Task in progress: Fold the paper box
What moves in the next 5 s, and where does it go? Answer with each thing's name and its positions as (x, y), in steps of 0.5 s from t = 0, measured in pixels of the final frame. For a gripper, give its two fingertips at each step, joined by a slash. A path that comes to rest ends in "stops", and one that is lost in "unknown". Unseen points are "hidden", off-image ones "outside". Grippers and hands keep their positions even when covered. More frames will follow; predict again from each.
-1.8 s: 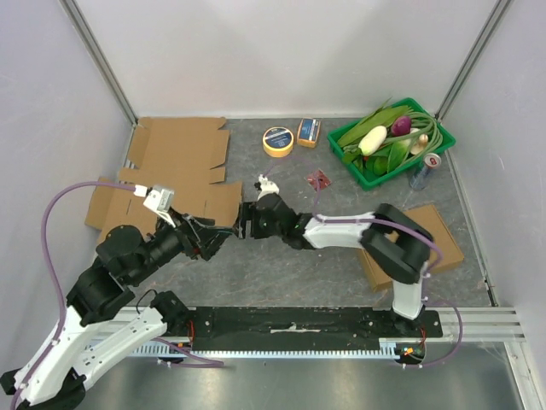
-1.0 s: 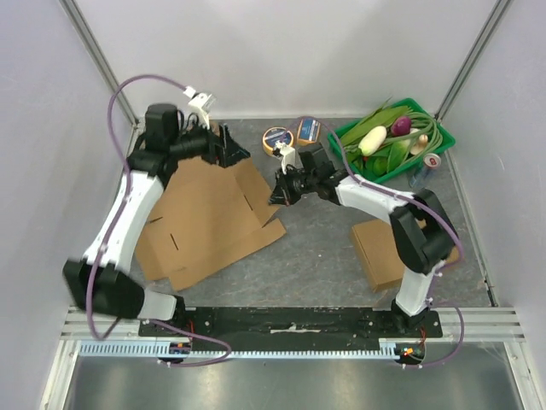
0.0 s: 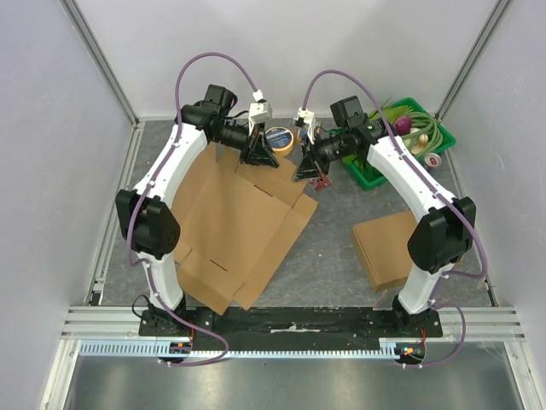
brown cardboard box blank: (234, 220) (228, 185) (230, 163) (264, 166) (272, 174) (280, 182) (285, 212) (285, 229) (281, 227) (276, 235) (281, 234)
robot's left gripper: (279, 164)/(279, 165) (244, 120)/(244, 120) (228, 96)/(228, 96) (221, 95)/(221, 96) (201, 128)/(209, 143) (158, 132)/(179, 144) (183, 155)/(200, 155) (230, 186)/(242, 181) (230, 194)/(248, 191) (242, 216)/(248, 215) (244, 220)/(257, 217)
robot's right gripper: (294, 177)/(294, 177) (318, 160)/(339, 147) (302, 144)/(319, 126) (309, 117)/(309, 117) (334, 93)/(334, 93) (364, 124)/(364, 124) (304, 135)/(304, 135) (292, 164)/(292, 164) (288, 158)/(288, 158) (277, 164)/(277, 164) (268, 161)/(268, 161)

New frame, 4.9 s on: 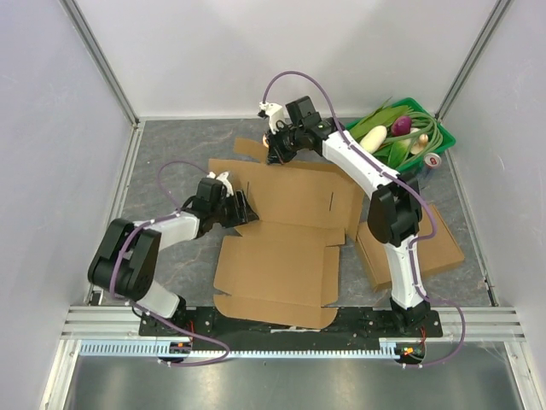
brown cardboard box blank: (282, 233) (271, 237) (276, 237) (277, 236) (277, 235) (273, 237) (270, 239) (276, 240) (284, 242) (290, 241) (291, 239)
robot's left gripper: (245, 220)/(258, 217) (210, 150)/(224, 148) (243, 155)/(250, 152) (232, 167)/(246, 166) (241, 173)/(241, 173) (234, 174)/(234, 174) (227, 179)/(227, 179) (206, 192)/(223, 188) (177, 215)/(189, 203) (231, 224)/(236, 221) (231, 225)/(243, 222)
robot's right gripper: (268, 162)/(268, 162) (267, 164)/(267, 164) (268, 165)/(268, 165) (253, 163)/(253, 163) (255, 164)/(273, 145) (290, 162)/(311, 176) (269, 168)/(272, 181) (269, 183)/(269, 183) (281, 189)/(281, 189) (280, 189)/(280, 189) (282, 194)/(282, 194)

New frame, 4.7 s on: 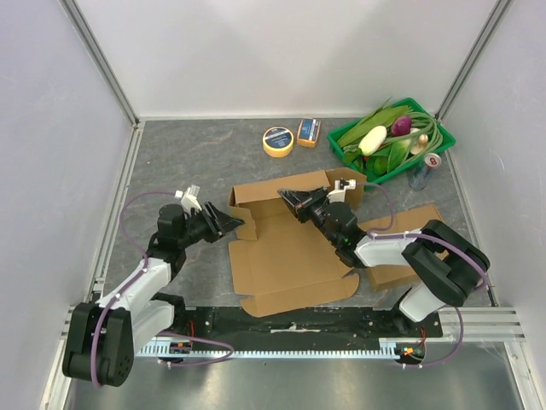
brown cardboard box blank: (293, 239) (291, 239) (291, 237) (290, 233) (287, 232) (285, 230) (283, 228) (282, 228) (280, 229) (278, 228) (276, 231)
robot's left gripper: (236, 224)/(242, 221) (229, 223)/(241, 221) (209, 223)/(230, 220) (239, 211)/(244, 212) (236, 202)/(237, 202) (236, 191)/(248, 192) (237, 185)/(237, 185) (237, 191)/(246, 191) (234, 199)/(239, 199) (233, 198)/(233, 198) (230, 201)/(230, 201)
robot's right gripper: (280, 191)/(280, 191) (283, 194)/(283, 194) (282, 193)/(282, 193) (281, 189)/(281, 189) (281, 188)/(281, 188) (277, 187)/(277, 187) (277, 183)/(277, 183) (275, 182)/(275, 182) (273, 184)/(273, 184) (273, 186)/(277, 202) (315, 175)/(343, 172)

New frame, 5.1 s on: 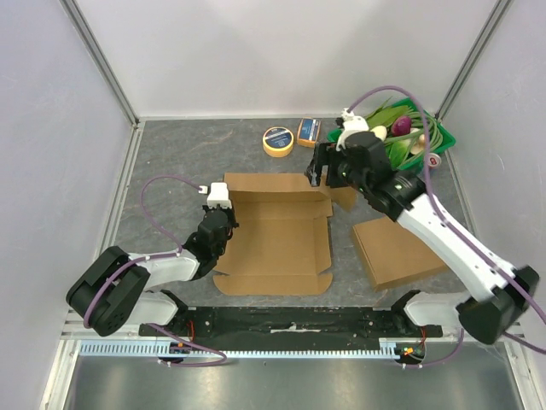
robot's left gripper: (229, 201)/(229, 201) (228, 202)/(228, 202) (226, 204)/(226, 204) (225, 206)/(225, 206) stops
robot's right gripper: (308, 170)/(333, 168) (312, 185)/(313, 185) (320, 181)/(337, 183) (336, 211)/(336, 211) (329, 195)/(329, 195) (333, 197)/(333, 197) (312, 194)/(312, 194) (300, 200)/(300, 200) (326, 192)/(352, 182) (329, 185)/(346, 168) (318, 176)/(318, 176)

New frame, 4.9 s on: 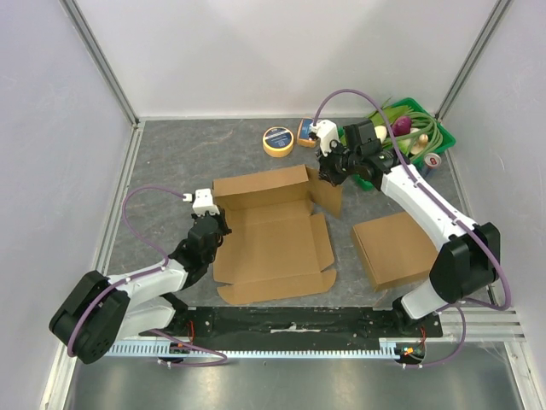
brown cardboard box blank: (272, 233) (271, 235) (270, 238) (270, 238) (270, 238) (271, 237) (272, 236) (268, 229) (266, 225) (264, 223) (261, 223)
robot's left gripper: (222, 209)/(222, 209) (224, 209)/(224, 209) (218, 213)/(233, 211) (249, 237)/(251, 237) (321, 256)/(321, 256) (325, 250)/(325, 250) (324, 250)/(324, 250) (313, 247)/(328, 254) (307, 218)/(326, 225) (309, 217)/(309, 217) (297, 212)/(297, 212)
robot's right gripper: (319, 176)/(319, 176) (315, 178)/(321, 178) (322, 190)/(324, 190) (321, 197)/(330, 194) (324, 200)/(332, 198) (330, 204)/(330, 204) (323, 207)/(323, 207) (323, 208)/(323, 208) (318, 207)/(318, 207) (308, 200)/(335, 194) (309, 210)/(326, 195)

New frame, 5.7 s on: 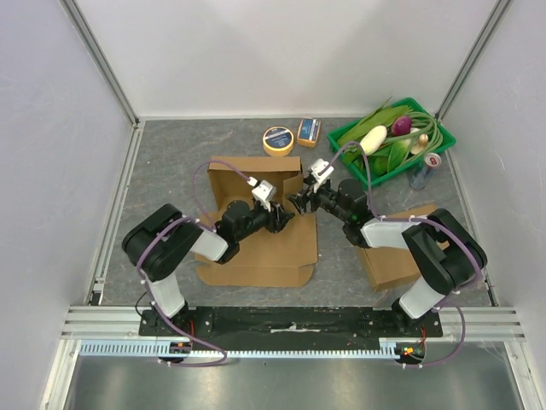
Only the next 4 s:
brown cardboard box blank: (258, 222) (258, 218) (257, 215) (260, 211) (265, 220) (273, 223) (268, 227) (271, 230) (272, 235)
robot's left gripper: (287, 207)/(295, 213) (213, 197)/(235, 193) (201, 189)/(221, 184) (213, 176)/(213, 176) (217, 186)/(217, 186) (223, 191)/(223, 191) (220, 193)/(220, 193) (220, 196)/(220, 196) (214, 199)/(227, 196)
robot's right gripper: (288, 195)/(302, 179) (284, 184)/(298, 171) (283, 182)/(296, 169) (293, 160)/(293, 160) (296, 170)/(296, 170) (300, 170)/(308, 167) (298, 172)/(298, 172) (293, 182)/(310, 177) (298, 198)/(323, 187)

